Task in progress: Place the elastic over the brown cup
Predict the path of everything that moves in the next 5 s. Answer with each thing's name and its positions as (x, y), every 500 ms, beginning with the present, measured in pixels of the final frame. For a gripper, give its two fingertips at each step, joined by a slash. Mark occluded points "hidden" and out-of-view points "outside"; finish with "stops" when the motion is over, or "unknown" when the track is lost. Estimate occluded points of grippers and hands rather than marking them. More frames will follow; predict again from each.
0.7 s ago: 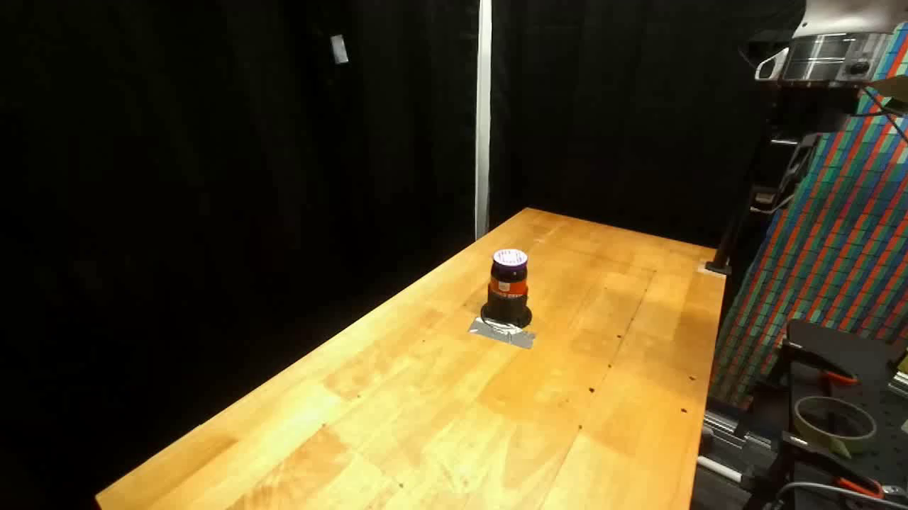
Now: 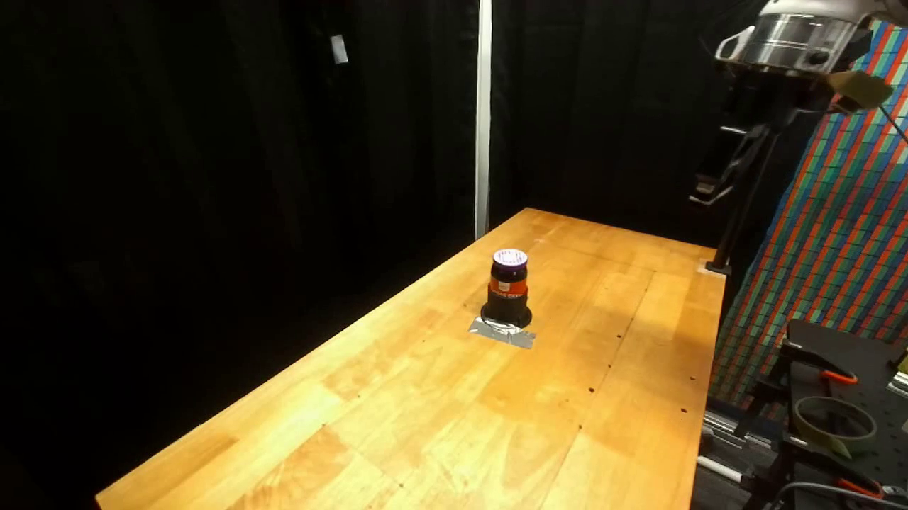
thin elastic band: (699, 200) (625, 217) (550, 234) (492, 249) (497, 256) (504, 261) (511, 263) (516, 266) (517, 271) stops
gripper: (715, 198)/(697, 209) (610, 216)/(586, 235) (530, 231)/(503, 251) (504, 241)/(476, 258) (512, 248)/(485, 266) (517, 258)/(491, 275) (530, 259)/(502, 272) (538, 267)/(511, 278) (555, 273)/(530, 285) (542, 282)/(528, 287) (542, 265)/(540, 265)

